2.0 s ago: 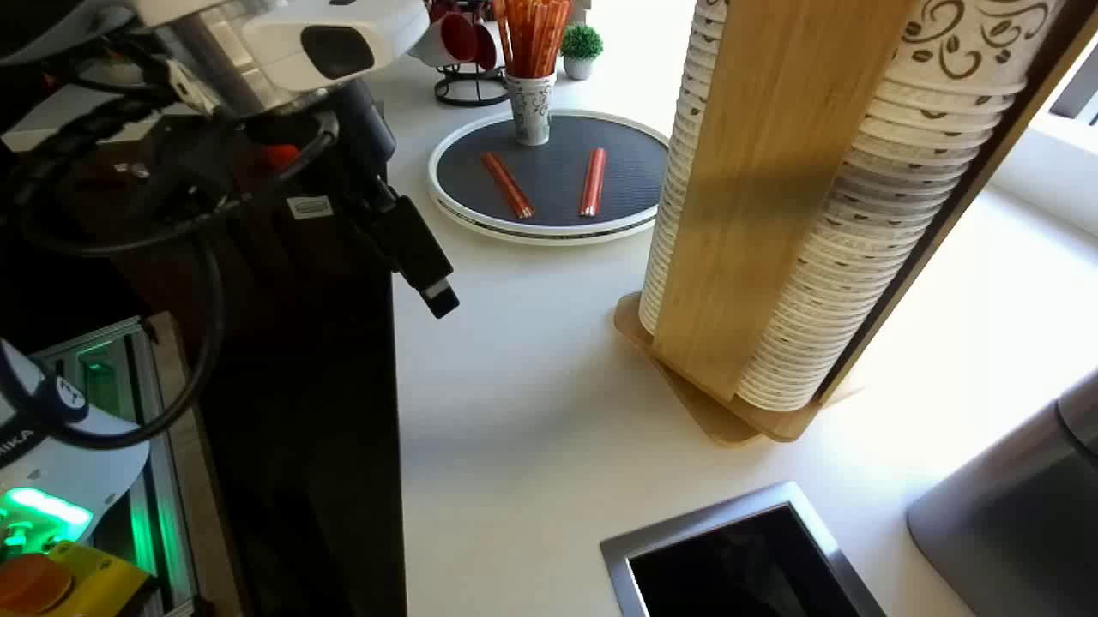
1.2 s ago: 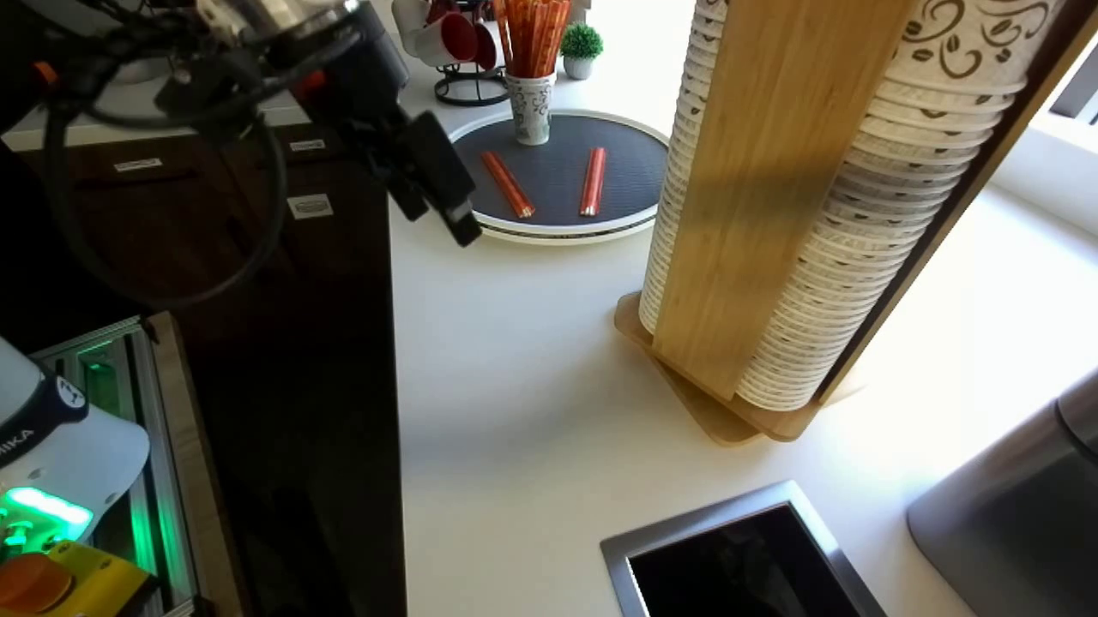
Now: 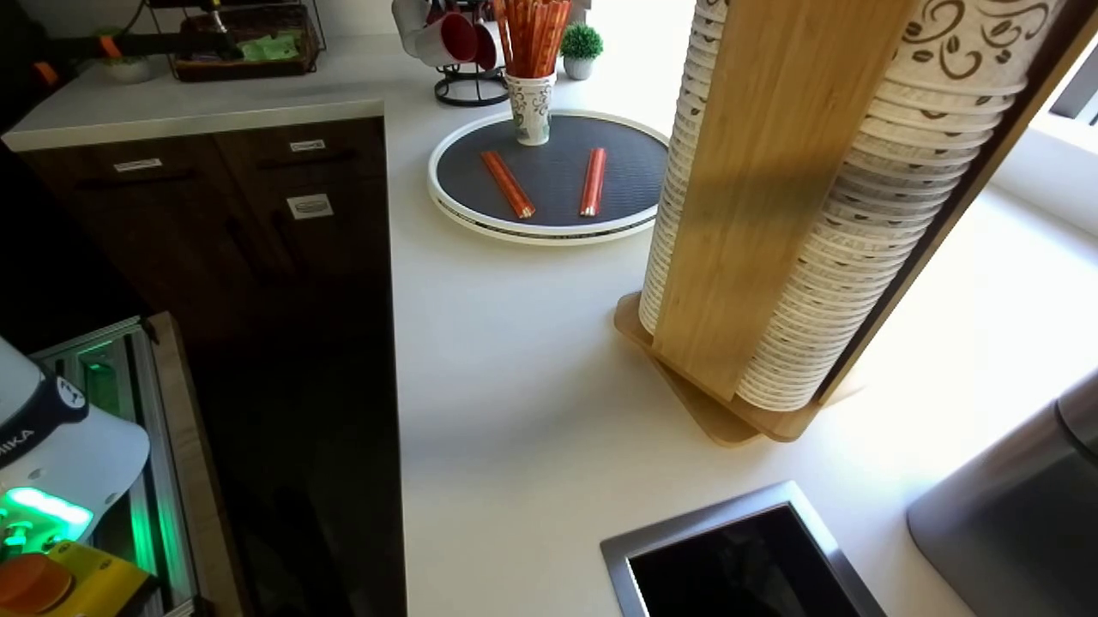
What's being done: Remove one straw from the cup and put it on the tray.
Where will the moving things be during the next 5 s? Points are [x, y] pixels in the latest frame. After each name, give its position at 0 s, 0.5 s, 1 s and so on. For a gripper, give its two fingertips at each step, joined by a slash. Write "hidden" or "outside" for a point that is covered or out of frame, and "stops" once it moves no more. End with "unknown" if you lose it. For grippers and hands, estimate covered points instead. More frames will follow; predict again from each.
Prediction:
gripper: outside/[448, 8] outside outside outside outside outside/[493, 5] [525, 2]/[506, 9] stops

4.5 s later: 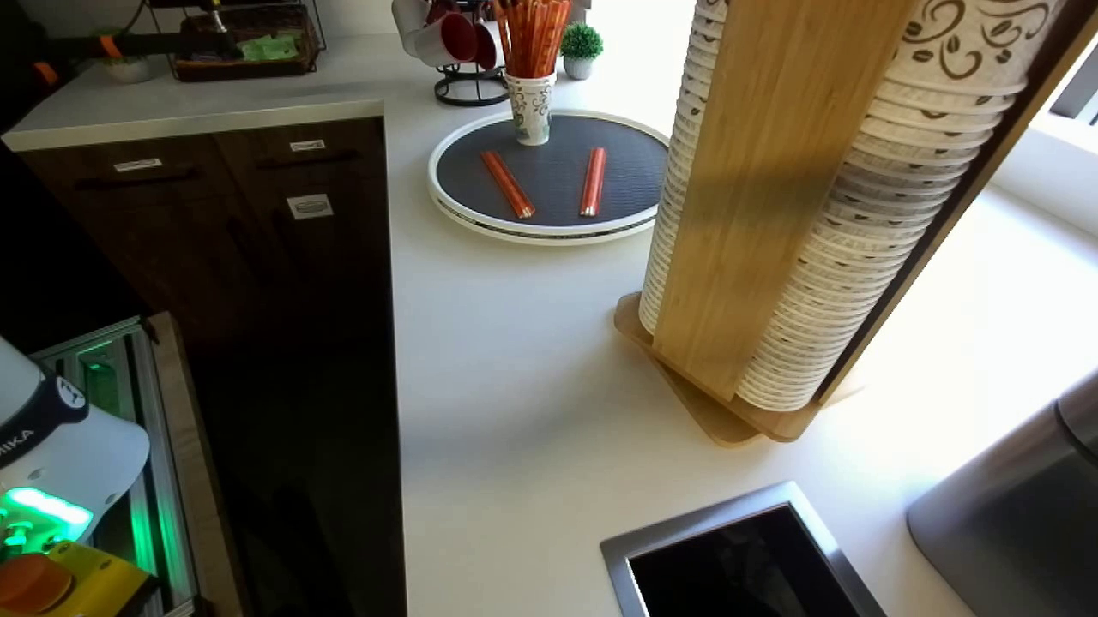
orange wrapped straw: [513, 60] [515, 58] [516, 57] [516, 40] [513, 15] hidden hidden hidden hidden hidden hidden
gripper: [517, 3]/[507, 6] [511, 5]/[506, 7] outside outside outside outside outside outside outside outside [566, 7]/[564, 2]

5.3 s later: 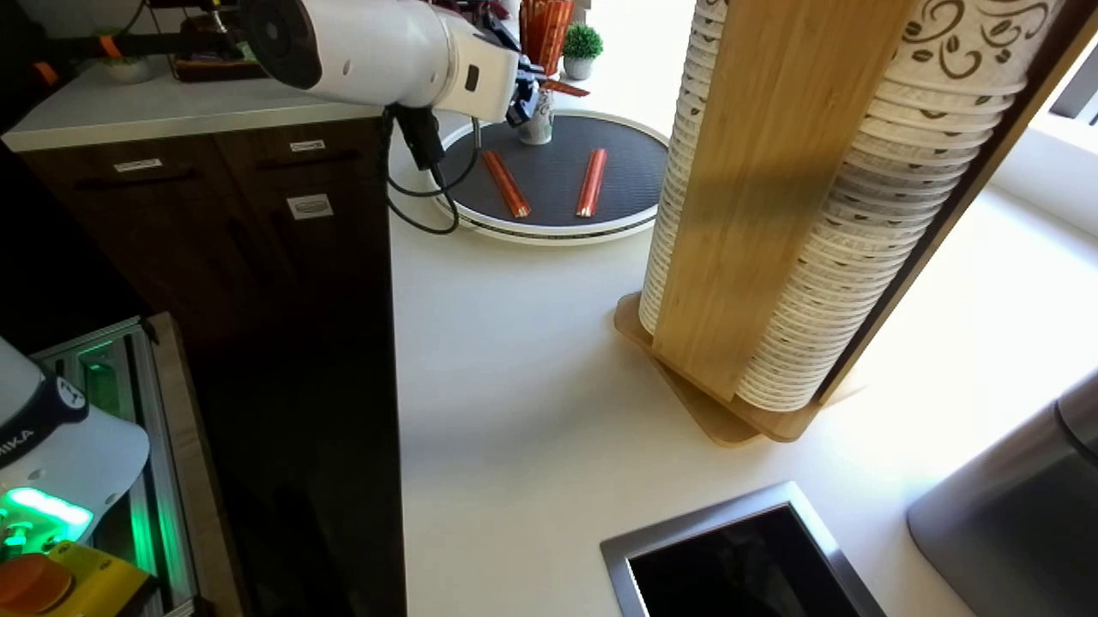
orange wrapped straw: [556, 84] [562, 110] [558, 120] [547, 137] [547, 141] [549, 160] [558, 180] stops
gripper: [539, 82]/[537, 77] [543, 107]/[542, 102] [540, 118]/[539, 113] [538, 139]/[538, 135] [541, 139]/[540, 135] [542, 166]/[540, 137] [540, 187]/[539, 127] [537, 182]/[534, 118] [506, 188]/[503, 125] [479, 201]/[474, 146] [425, 14]/outside

